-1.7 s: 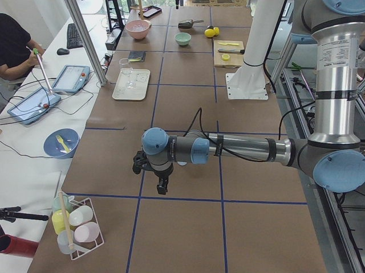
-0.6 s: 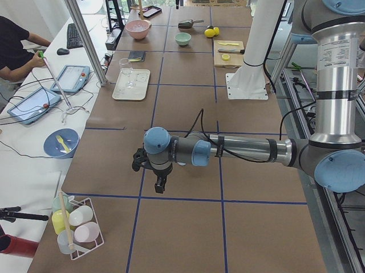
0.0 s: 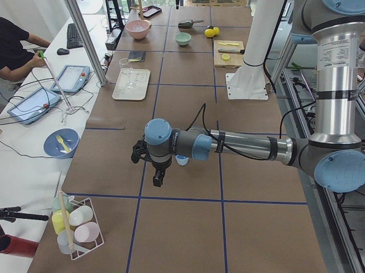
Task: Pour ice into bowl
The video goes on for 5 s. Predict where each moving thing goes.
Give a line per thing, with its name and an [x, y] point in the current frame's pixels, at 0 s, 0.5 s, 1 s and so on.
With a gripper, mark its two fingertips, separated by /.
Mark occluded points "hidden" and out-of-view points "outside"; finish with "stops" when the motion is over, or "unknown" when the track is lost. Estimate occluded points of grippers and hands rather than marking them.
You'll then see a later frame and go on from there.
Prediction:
green bowl: [183, 39] [183, 39] [183, 39] [183, 39] [183, 39] [183, 39] [184, 40] [184, 46] [184, 55] [183, 65] [183, 71]
robot's left gripper: [160, 183]/[167, 164] [160, 180]/[167, 162] [158, 177]/[165, 159] [159, 176]/[166, 158] [158, 176]/[166, 158] [158, 175]/[165, 157] [157, 174]/[165, 156] [151, 163]/[160, 146] [140, 150]/[152, 134] [131, 143]/[145, 129] [128, 146]/[142, 132]
robot's right gripper: [178, 10]/[177, 6] [178, 11]/[177, 8] [178, 13]/[177, 10] [179, 16]/[178, 13] [179, 30]/[179, 26] [183, 38]/[183, 34] [185, 39]/[185, 36] [182, 38]/[182, 38] [177, 45]/[177, 45] [184, 62]/[184, 62] [184, 68]/[184, 68]

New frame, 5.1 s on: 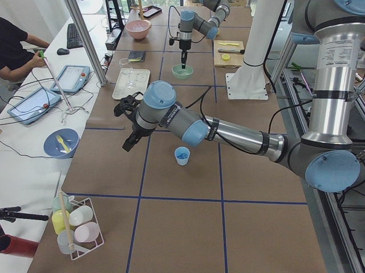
green bowl: [182, 72] [189, 79] [190, 85] [187, 91] stops
robot's left gripper: [128, 147]/[142, 133] [129, 157]/[143, 141] [130, 159]/[143, 142] [130, 159]/[142, 142] [131, 158]/[143, 141] [145, 147]/[152, 131] [167, 152]/[173, 137] [180, 155]/[184, 140] [189, 160]/[190, 145] [194, 163]/[193, 149] [188, 163]/[187, 150]
robot's right gripper: [184, 69]/[184, 69] [191, 77]/[191, 77] [192, 83]/[192, 83] [190, 87]/[191, 87] [189, 87]/[190, 85] [183, 71]/[187, 67] [180, 58]/[183, 55] [181, 56]/[184, 52] stops

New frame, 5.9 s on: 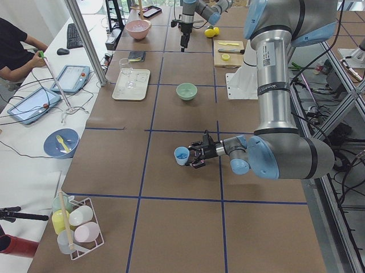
light blue cup: [182, 156] [181, 157] [180, 158] [178, 155] [176, 148] [174, 142] [174, 124] [175, 106] [180, 92] [180, 90] [180, 88]
robot's left gripper: [185, 164]/[185, 151] [183, 169]/[182, 155] [179, 169]/[178, 156] [177, 170]/[175, 156] [176, 168]/[175, 159] [169, 151]/[170, 142] [166, 128]/[170, 121] [167, 113]/[172, 107] [173, 99]/[178, 96] [172, 94]/[176, 96] [174, 88]/[178, 94]
robot's right gripper: [183, 53]/[186, 49] [183, 53]/[186, 49] [183, 53]/[186, 49] [183, 53]/[186, 49] [182, 52]/[185, 49] [182, 52]/[185, 48] [180, 49]/[183, 46] [180, 46]/[183, 43] [177, 42]/[181, 38] [176, 40]/[180, 36] [176, 39]/[180, 35]

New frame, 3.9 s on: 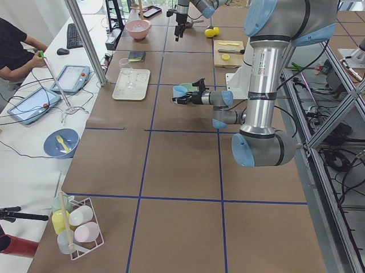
light blue cup: [180, 92] [180, 90] [180, 88] [181, 89] [184, 90] [184, 90] [185, 89] [185, 88] [185, 96] [186, 107] [186, 116]
robot's left gripper: [173, 100]/[178, 97] [171, 95]/[176, 96] [173, 89]/[177, 94] [176, 86]/[180, 94] [178, 86]/[182, 95] [180, 87]/[182, 96] [180, 86]/[182, 95] [180, 83]/[183, 92] [179, 96]/[183, 100] [181, 113]/[183, 111] [182, 126]/[183, 121]
robot's right gripper: [177, 42]/[181, 39] [176, 40]/[180, 36] [176, 39]/[180, 35] [176, 39]/[181, 35] [177, 39]/[181, 35] [177, 38]/[182, 34] [177, 38]/[181, 34] [176, 38]/[180, 34] [175, 37]/[179, 34] [173, 35]/[177, 32] [172, 35]/[177, 32]

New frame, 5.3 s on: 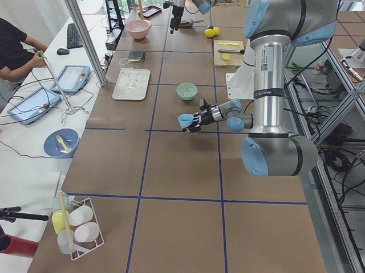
light blue cup: [186, 122] [184, 133] [183, 144] [181, 148] [179, 150] [177, 152] [178, 152] [178, 152] [179, 153] [179, 155] [180, 157]
robot's left gripper: [182, 132]/[182, 126] [181, 142]/[181, 134] [179, 151]/[180, 142] [176, 157]/[177, 148] [174, 160]/[174, 150] [173, 161]/[174, 151] [173, 161]/[174, 152] [175, 161]/[177, 148] [176, 162]/[179, 149] [182, 169]/[185, 156] [189, 169]/[193, 156]

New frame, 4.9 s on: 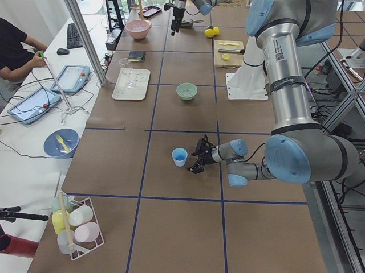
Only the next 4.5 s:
green bowl: [186, 92] [186, 92] [186, 92] [186, 92] [186, 92] [186, 92] [186, 92] [186, 90] [184, 83] [182, 76]
robot's left gripper: [188, 169]/[192, 156] [197, 171]/[203, 159] [193, 178]/[202, 166] [176, 182]/[186, 169] [157, 178]/[166, 164] [152, 177]/[160, 161] stops
robot's right gripper: [173, 36]/[177, 33] [174, 37]/[178, 34] [179, 42]/[182, 40] [185, 52]/[187, 48] [191, 67]/[194, 63] [191, 83]/[194, 76] [188, 90]/[190, 83] [187, 91]/[188, 87] [186, 89]/[186, 89] [184, 79]/[184, 78]

